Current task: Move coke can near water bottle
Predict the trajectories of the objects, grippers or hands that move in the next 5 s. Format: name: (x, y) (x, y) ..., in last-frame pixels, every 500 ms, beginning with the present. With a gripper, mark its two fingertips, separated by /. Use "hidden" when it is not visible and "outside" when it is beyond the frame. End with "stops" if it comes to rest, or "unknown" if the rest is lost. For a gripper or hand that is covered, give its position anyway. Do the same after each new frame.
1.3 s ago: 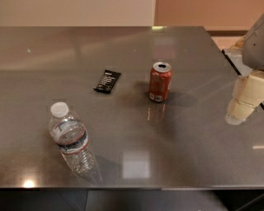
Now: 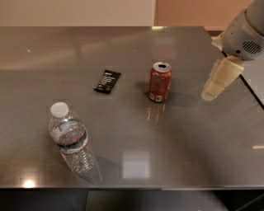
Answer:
red coke can: (160, 82) (160, 82) (160, 82) (160, 82) (160, 82) (160, 81) (159, 81) (158, 81) (152, 90) (145, 102) (135, 118)
robot gripper: (206, 97)/(213, 42) (191, 92)/(202, 42) (177, 86)/(190, 43) (165, 89)/(177, 47) (155, 93)/(165, 51) (153, 85)/(157, 62) (152, 81)/(154, 64) (151, 81)/(151, 63) (147, 92)/(143, 71) (141, 108)/(134, 82) (131, 127)/(122, 98)

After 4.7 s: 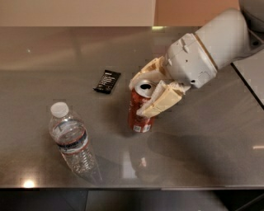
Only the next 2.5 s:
red coke can: (143, 106) (132, 122) (122, 135) (115, 139) (112, 139) (111, 139)
robot gripper: (139, 113)/(131, 86) (128, 132)/(118, 103) (118, 146)/(107, 117) (110, 150)/(100, 121) (107, 150)/(97, 121) (105, 150)/(96, 121)

